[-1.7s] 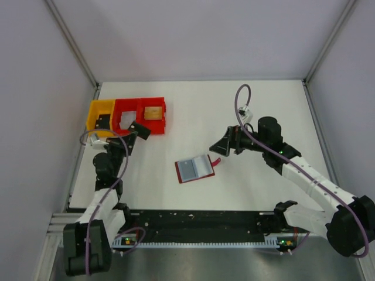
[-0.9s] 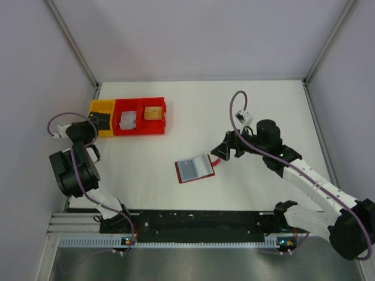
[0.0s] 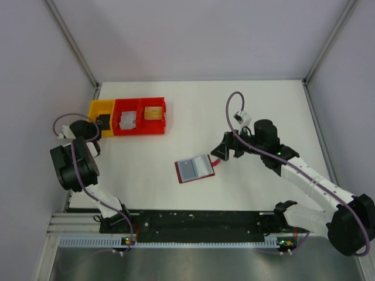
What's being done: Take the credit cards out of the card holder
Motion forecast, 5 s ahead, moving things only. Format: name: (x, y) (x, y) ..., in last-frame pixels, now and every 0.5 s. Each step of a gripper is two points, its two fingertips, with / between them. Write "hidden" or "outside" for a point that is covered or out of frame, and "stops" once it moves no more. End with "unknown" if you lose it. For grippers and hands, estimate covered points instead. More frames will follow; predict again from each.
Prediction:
robot's left gripper: (100, 126)/(100, 121) (117, 117)/(121, 110) (151, 151)/(158, 148) (136, 151)/(144, 148) (138, 156)/(146, 153) (149, 159)/(156, 157) (164, 162)/(169, 160) (174, 160)/(179, 158) (183, 162)/(185, 161) (183, 167)/(184, 167) (183, 168)/(183, 168)
robot's right gripper: (211, 152)/(224, 146) (210, 156)/(223, 150) (191, 166)/(202, 157) (184, 178)/(195, 166) (187, 178)/(194, 169) (194, 173)/(196, 170) (204, 170)/(207, 169) (201, 156)/(205, 155) (192, 157)/(194, 157) (194, 162)/(196, 162) (192, 162)/(193, 162)

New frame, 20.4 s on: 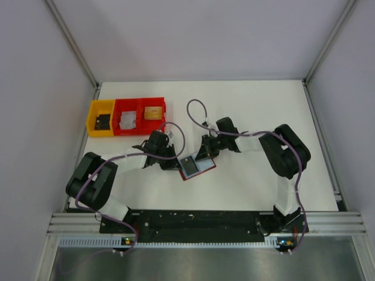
black credit card: (189, 166) (189, 166) (189, 165) (193, 164) (194, 163) (194, 164) (193, 164) (195, 163) (198, 161) (202, 158) (207, 148)
robot's left gripper: (182, 169)/(182, 169) (182, 169)/(182, 169) (182, 169)/(182, 169) (182, 169)/(182, 169) (186, 162)/(187, 162) (189, 165)/(189, 165) (187, 165)/(187, 165) (187, 165)/(187, 165) (187, 165)/(187, 165) (187, 165)/(187, 165) (180, 166)/(187, 164)
robot's right gripper: (195, 160)/(195, 160) (193, 162)/(194, 162) (193, 161)/(193, 161) (199, 159)/(199, 159) (197, 160)/(197, 160) (197, 160)/(197, 160) (199, 159)/(199, 159) (197, 159)/(198, 159) (195, 160)/(195, 160) (204, 154)/(204, 154) (211, 139)/(211, 139)

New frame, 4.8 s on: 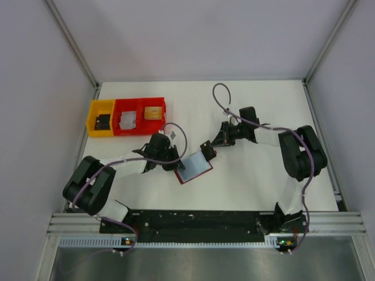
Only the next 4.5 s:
black credit card: (208, 150) (207, 145) (197, 147) (179, 137) (141, 125) (107, 116) (103, 118) stops
robot's left gripper: (184, 168)/(185, 168) (184, 154)/(191, 153) (192, 148)/(195, 147) (191, 147)/(191, 147) (140, 128)/(140, 128) (102, 119)/(102, 119) (102, 119)/(103, 117) (98, 119)/(98, 118) (115, 112)/(122, 104) (104, 132)/(125, 128)
robot's right gripper: (210, 146)/(210, 146) (211, 140)/(211, 140) (201, 141)/(201, 141) (200, 140)/(201, 140) (208, 142)/(219, 142) (214, 147)/(228, 144) (214, 148)/(229, 144) (214, 149)/(229, 144) (221, 147)/(238, 144) (259, 134)/(281, 137)

